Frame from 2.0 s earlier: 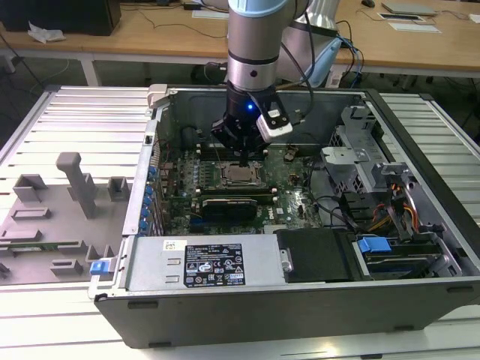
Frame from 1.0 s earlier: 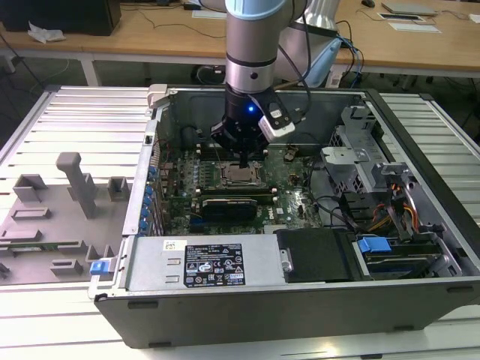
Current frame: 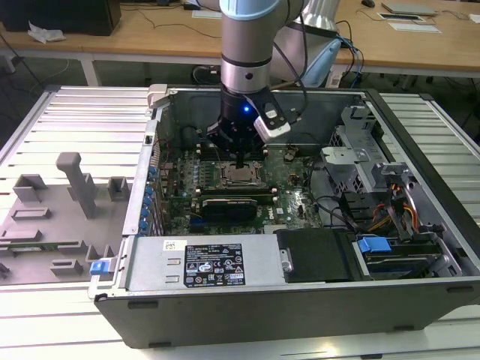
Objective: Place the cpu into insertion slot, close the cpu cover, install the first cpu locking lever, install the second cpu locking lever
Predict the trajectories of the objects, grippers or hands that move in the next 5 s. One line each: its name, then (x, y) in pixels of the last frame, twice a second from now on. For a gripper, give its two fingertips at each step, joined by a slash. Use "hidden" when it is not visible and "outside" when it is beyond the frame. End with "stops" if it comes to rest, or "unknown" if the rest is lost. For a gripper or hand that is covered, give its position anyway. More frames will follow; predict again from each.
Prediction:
gripper: (240, 165)/(240, 165) (237, 166)/(237, 166) (234, 167)/(234, 167) (233, 167)/(232, 167) (232, 168)/(231, 168) (231, 168)/(231, 168) (229, 168)/(229, 168) (228, 170)/(228, 170) stops

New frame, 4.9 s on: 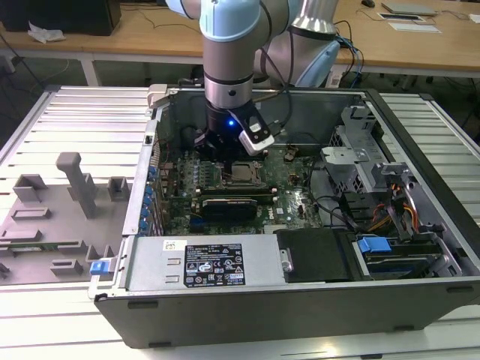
gripper: (228, 173)/(228, 173) (229, 172)/(229, 172) (229, 168)/(229, 168) (229, 167)/(229, 168) (234, 167)/(234, 167) (238, 167)/(238, 167) (238, 163)/(238, 163) (239, 160)/(239, 160) (240, 158)/(240, 158) stops

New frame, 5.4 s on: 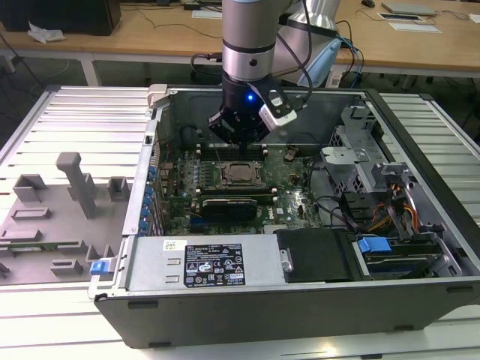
gripper: (242, 156)/(242, 156) (242, 156)/(242, 156) (243, 151)/(243, 151) (243, 150)/(243, 150) (238, 149)/(238, 150) (232, 149)/(232, 149) (221, 149)/(221, 149) (211, 149)/(211, 149) (209, 146)/(208, 146) (206, 143)/(206, 143) (204, 139)/(203, 139)

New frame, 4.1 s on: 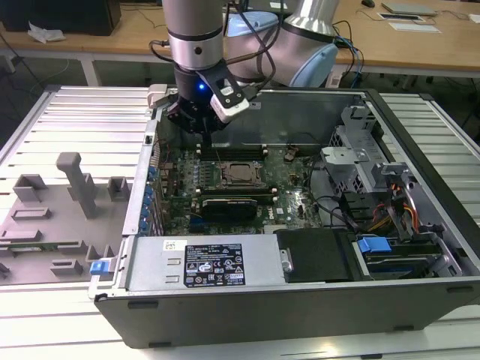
metal cpu locking lever: (217, 152) (217, 152) (217, 152) (217, 152) (219, 153) (224, 153) (230, 154) (235, 155) stops
gripper: (208, 145)/(208, 145) (205, 142)/(205, 142) (204, 138)/(203, 138) (204, 139)/(203, 139) (207, 140)/(207, 140) (218, 141)/(218, 141) (235, 142)/(234, 142) (240, 142)/(240, 142) (241, 144)/(241, 144) (242, 147)/(242, 147) (244, 149)/(243, 149)

